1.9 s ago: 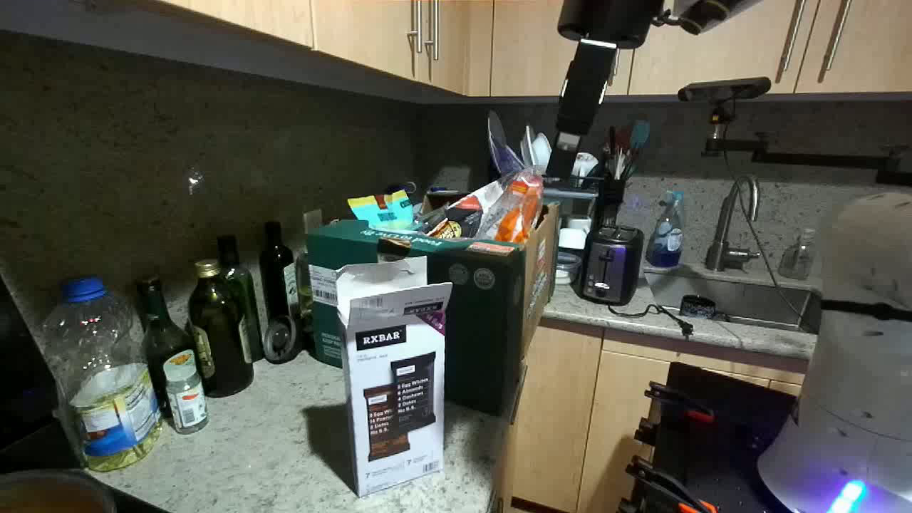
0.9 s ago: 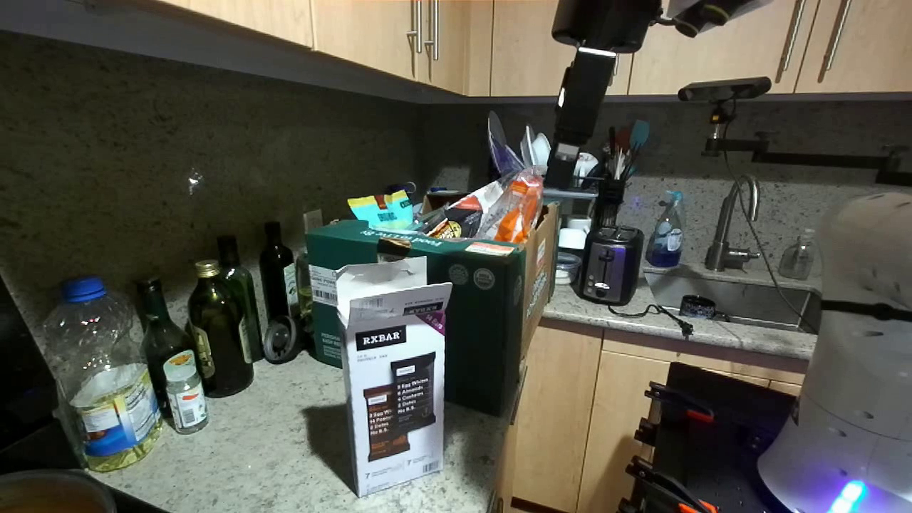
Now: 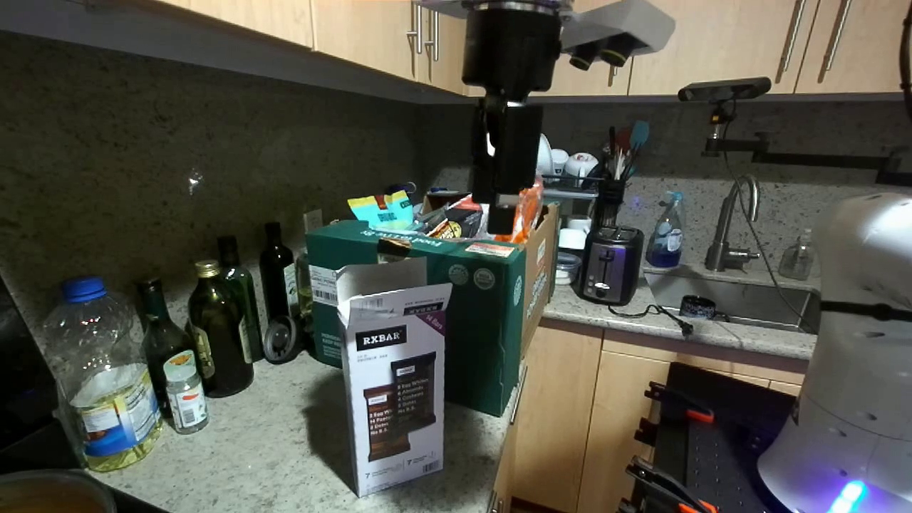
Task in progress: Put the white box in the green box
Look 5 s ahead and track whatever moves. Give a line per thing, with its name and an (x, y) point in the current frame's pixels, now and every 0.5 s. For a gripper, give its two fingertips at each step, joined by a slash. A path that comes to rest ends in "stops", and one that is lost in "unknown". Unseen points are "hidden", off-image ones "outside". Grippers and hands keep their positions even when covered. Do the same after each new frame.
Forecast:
white RXBAR box: (395, 385) (395, 385) (395, 385) (395, 385) (395, 385) (396, 387) (397, 389) (398, 389) (395, 394) (393, 372) (398, 315)
gripper: (477, 203)/(494, 230) (428, 233)/(456, 264) (406, 258)/(439, 290) (392, 280)/(423, 313) (396, 306)/(424, 340) (399, 328)/(420, 354) (404, 337)/(408, 342) (405, 335)/(405, 336) (400, 330)/(401, 331) (396, 308)/(397, 308) (403, 242)/(403, 242)

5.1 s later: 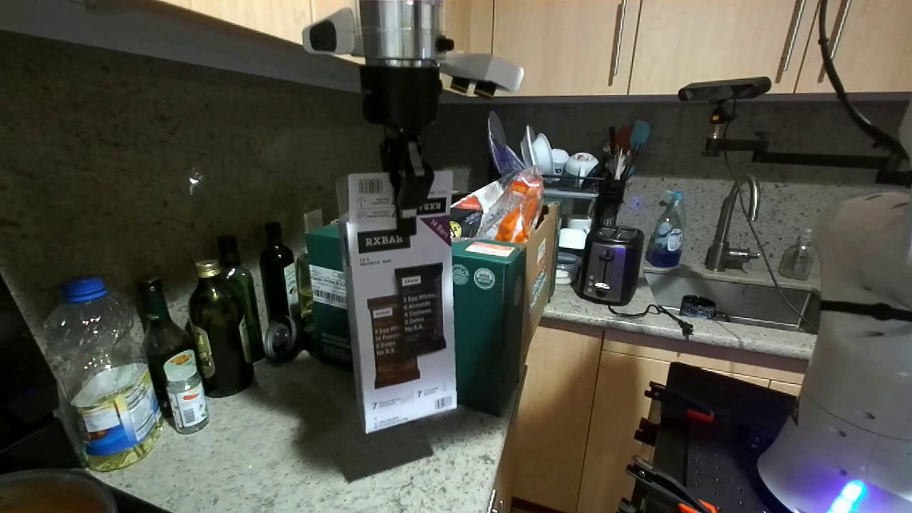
white RXBAR box: (399, 306) (384, 212) (378, 148) (402, 118) (430, 105) (452, 123) (470, 157) (464, 166) (458, 176) (454, 185) (451, 191)
gripper: (403, 231)/(403, 232) (391, 138)/(391, 139) (390, 75)/(390, 75) (414, 47)/(414, 47) (446, 42)/(446, 42) (467, 62)/(466, 62) (478, 105)/(478, 106) (472, 124)/(471, 125) (457, 142)/(457, 142) (457, 144)/(456, 145) (455, 154)/(454, 154)

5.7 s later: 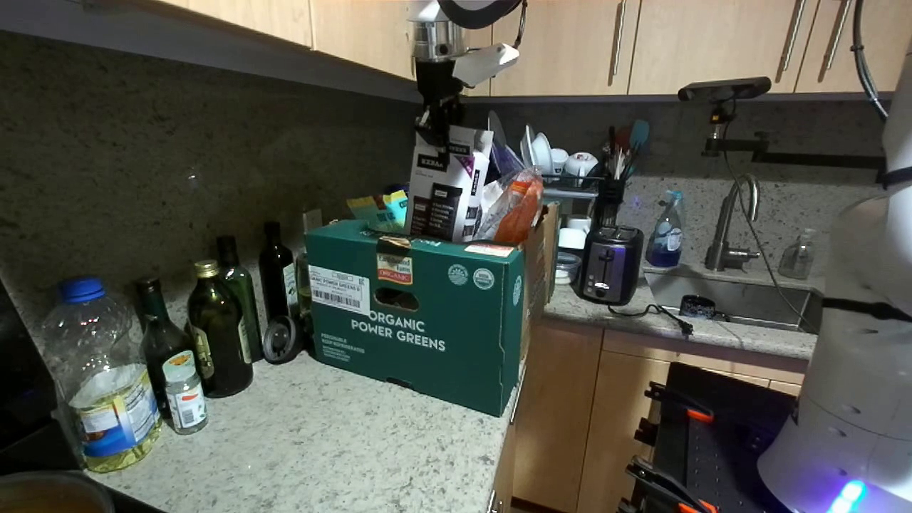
white RXBAR box: (447, 200) (441, 202) (435, 205) (429, 208) (429, 201) (410, 176) (415, 186) (425, 205) (437, 225) stops
gripper: (445, 163)/(444, 163) (437, 171)/(437, 171) (429, 179)/(429, 179) (419, 186)/(418, 186) (417, 176)/(417, 176) (403, 144)/(402, 144) (417, 153)/(417, 153) (447, 166)/(446, 167) (460, 200)/(460, 201) (463, 208)/(462, 208) (470, 191)/(455, 194)

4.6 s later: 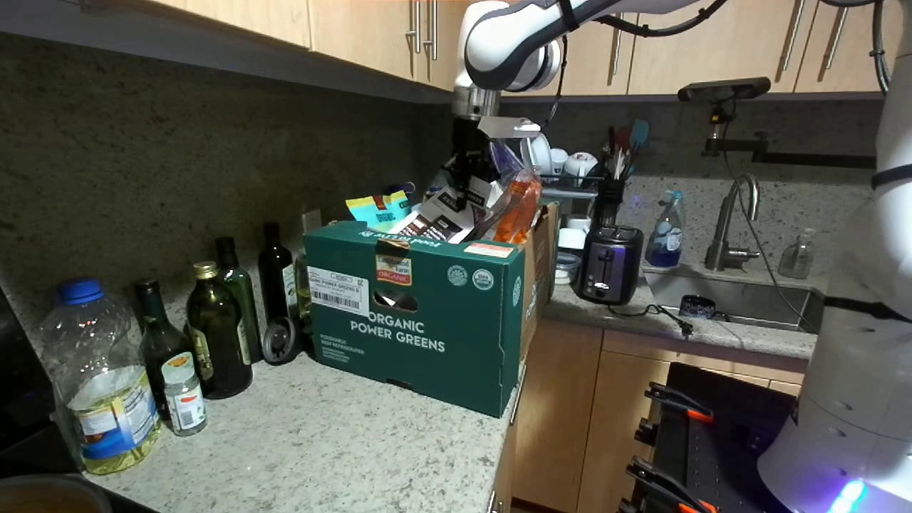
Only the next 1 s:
gripper: (464, 207)/(462, 207) (471, 185)/(453, 187) (474, 157)/(445, 159)

